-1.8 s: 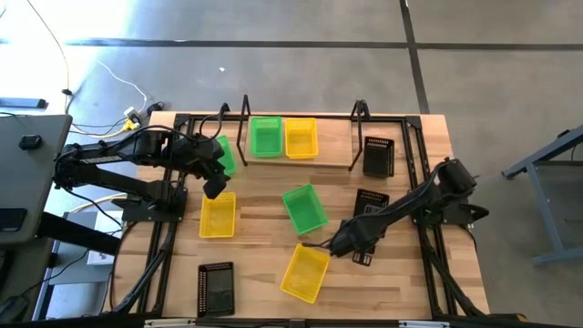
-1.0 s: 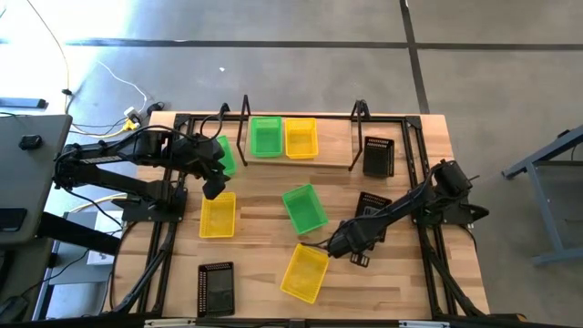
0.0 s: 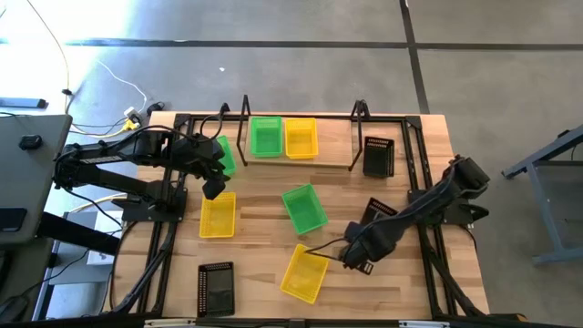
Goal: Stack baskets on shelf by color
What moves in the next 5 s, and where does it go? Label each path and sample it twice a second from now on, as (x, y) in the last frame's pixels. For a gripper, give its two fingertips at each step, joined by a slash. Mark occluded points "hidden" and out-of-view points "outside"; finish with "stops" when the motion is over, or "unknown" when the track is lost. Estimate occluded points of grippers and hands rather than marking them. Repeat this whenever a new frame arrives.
black plastic basket: (375, 224) (365, 219) (356, 216) (341, 190) (337, 172) (336, 158) (335, 143) (337, 135) stops
robot's right gripper: (370, 245)/(370, 245) (361, 241)/(361, 241) (353, 240)/(353, 240) (339, 216)/(339, 216) (333, 186)/(333, 186) (334, 167)/(334, 167) (336, 162)/(336, 162) (340, 155)/(340, 155) (339, 154)/(339, 154) (340, 155)/(340, 155) (342, 156)/(342, 151)

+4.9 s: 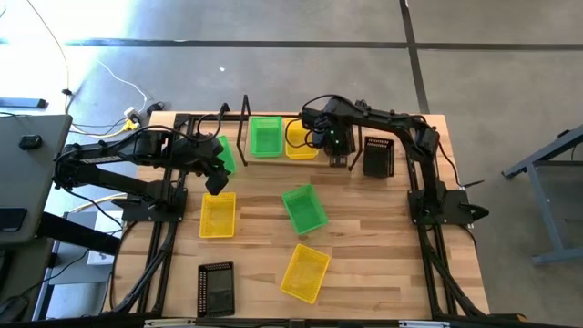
robot's left gripper: (224, 164)/(230, 173) (224, 161)/(230, 170) (224, 163)/(230, 172) (219, 170)/(224, 181) (220, 172)/(224, 182) (215, 191)/(218, 201) (212, 206)/(215, 217) (216, 217)/(218, 228) (217, 218)/(219, 229) stops
robot's right gripper: (341, 155)/(341, 150) (341, 159)/(342, 154) (329, 149)/(330, 144) (316, 162)/(318, 157) (314, 181)/(316, 175) (315, 205)/(316, 198) (324, 218)/(324, 212) (317, 229)/(316, 223) (309, 234)/(308, 228) (311, 232)/(310, 226) (316, 231)/(315, 229)

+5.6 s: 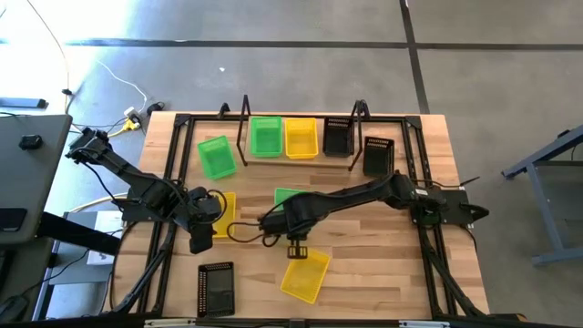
green plastic basket: (291, 211) (282, 193) (280, 171) (276, 145) (271, 118) (269, 118) (268, 123) (269, 128) (269, 129) stops
robot's left gripper: (215, 221)/(216, 233) (215, 221)/(216, 233) (219, 209)/(222, 221) (219, 187)/(224, 198) (217, 166)/(224, 176) (213, 158)/(221, 166) stops
robot's right gripper: (294, 232)/(294, 232) (285, 216)/(285, 216) (283, 192)/(283, 192) (277, 160)/(277, 160) (277, 139)/(277, 139) (272, 139)/(272, 139) (272, 144)/(272, 144) (273, 147)/(273, 147) (274, 148)/(274, 148) (273, 148)/(273, 143) (278, 140)/(279, 134)

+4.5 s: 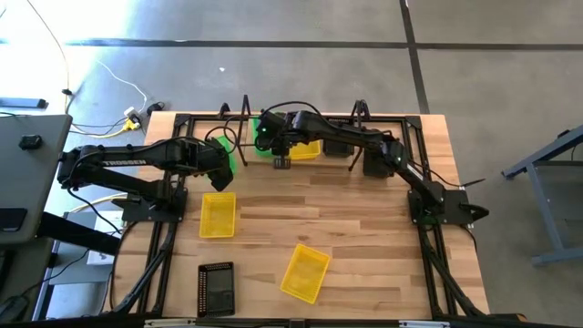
yellow plastic basket: (218, 215) (218, 215) (218, 215) (218, 215) (218, 215) (218, 215) (219, 214) (221, 213) (222, 216) (228, 214) (232, 200)
robot's left gripper: (213, 158)/(221, 167) (213, 160)/(221, 168) (217, 182)/(221, 192) (213, 212)/(213, 224) (216, 226)/(214, 238) (219, 229)/(218, 241) (220, 229)/(219, 240) (223, 234)/(223, 238) (223, 239)/(223, 239) (229, 240)/(229, 240) (231, 223)/(231, 223)
robot's right gripper: (273, 148)/(273, 143) (278, 140)/(279, 134) (285, 142)/(287, 136) (282, 155)/(285, 150) (278, 180)/(282, 175) (280, 192)/(283, 187) (282, 192)/(285, 187) (282, 193)/(286, 187) (282, 193)/(286, 188) (272, 193)/(277, 190) (266, 191)/(271, 188)

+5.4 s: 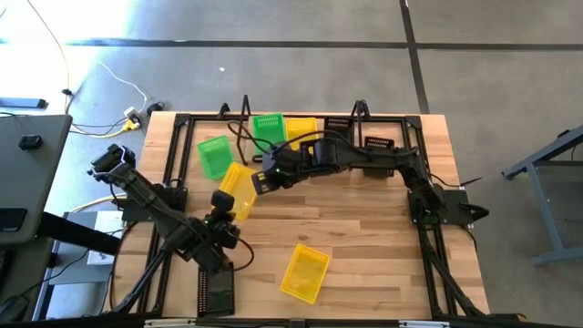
yellow plastic basket: (236, 190) (240, 176) (244, 169) (246, 166) (254, 169) (262, 165) (277, 153) (298, 132) (309, 110) (313, 108) (311, 121)
robot's left gripper: (235, 214)/(235, 215) (239, 200)/(239, 200) (242, 193)/(242, 193) (244, 187)/(244, 188) (244, 188)/(243, 190) (246, 185)/(243, 195) (246, 184)/(245, 196) (244, 175)/(245, 188) (239, 169)/(241, 183) (235, 167)/(238, 180) (233, 164)/(234, 177)
robot's right gripper: (265, 183)/(271, 181) (266, 175)/(271, 175) (267, 169)/(273, 169) (269, 163)/(273, 163) (271, 159)/(272, 159) (280, 150)/(280, 150) (290, 140)/(290, 140) (307, 117)/(307, 117) (322, 98)/(322, 98) (323, 95)/(323, 95) (319, 109)/(319, 109)

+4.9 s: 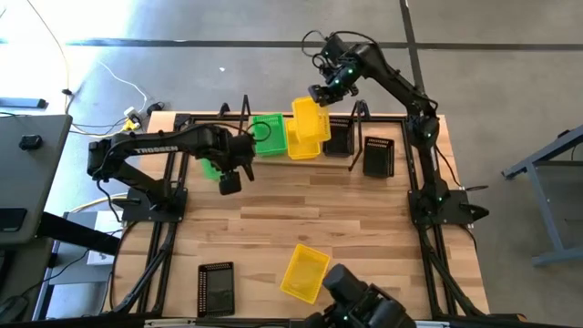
yellow plastic basket: (312, 119) (308, 129) (305, 135) stops
robot's left gripper: (233, 164)/(235, 177) (231, 171)/(231, 184) (230, 171)/(230, 184) (230, 171)/(230, 184) (230, 171)/(230, 184) (230, 171)/(230, 184) (228, 169)/(228, 182) (225, 167)/(224, 180) stops
robot's right gripper: (320, 106)/(320, 106) (317, 119)/(317, 119) (314, 122)/(314, 122) (315, 122)/(315, 122) (312, 122)/(315, 122) (308, 121)/(312, 120) (303, 149)/(306, 146) (303, 171)/(306, 167) (302, 178)/(305, 173) (323, 174)/(326, 168) (353, 175)/(355, 169)

